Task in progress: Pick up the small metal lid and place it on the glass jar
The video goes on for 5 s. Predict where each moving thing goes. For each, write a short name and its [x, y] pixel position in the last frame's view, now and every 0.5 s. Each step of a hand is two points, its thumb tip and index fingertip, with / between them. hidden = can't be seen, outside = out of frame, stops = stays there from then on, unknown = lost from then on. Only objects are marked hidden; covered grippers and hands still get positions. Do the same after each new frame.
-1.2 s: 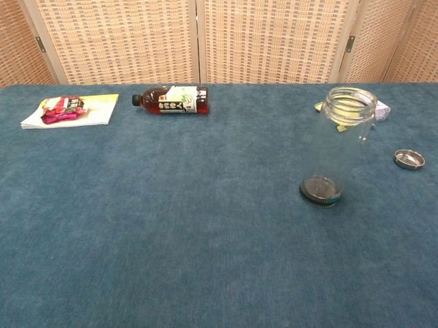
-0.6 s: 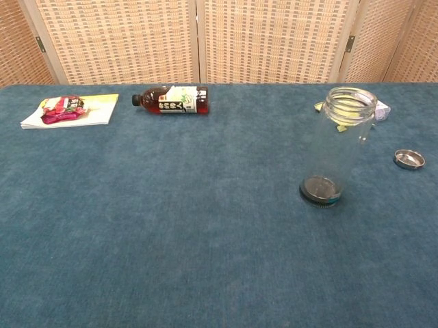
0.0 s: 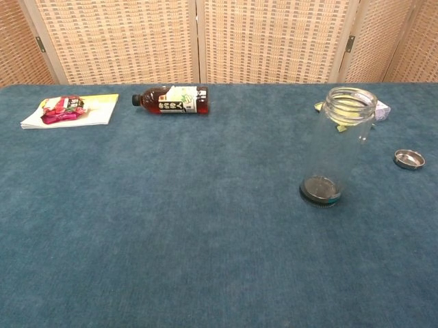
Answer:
five-fingered robot hand: outside outside outside [434, 158]/[425, 134] [424, 160]/[407, 137] [419, 154]/[403, 134] [411, 151]/[395, 131] [411, 154]/[400, 141] [413, 155]/[406, 147] [411, 156]/[407, 149] [405, 154]/[408, 150]

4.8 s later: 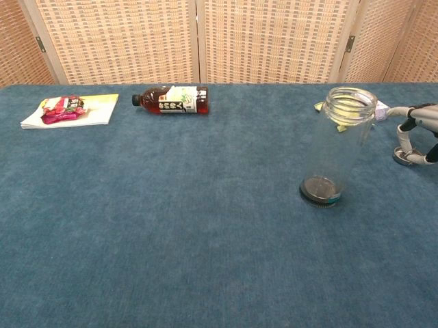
small round metal lid: [407, 156] [404, 155] [393, 131] [386, 86] [384, 59] [381, 60] [369, 72] [357, 83] [355, 91] [350, 109] [350, 109]
five-fingered robot hand: [407, 157]/[409, 152] [402, 150]/[407, 146] [391, 125]/[396, 120] [384, 77]/[390, 71] [381, 49]/[388, 42] [378, 49]/[386, 42] [365, 62]/[372, 54] [354, 73]/[360, 65] [353, 81]/[349, 72] [361, 90]/[340, 75] [382, 58]/[355, 38]

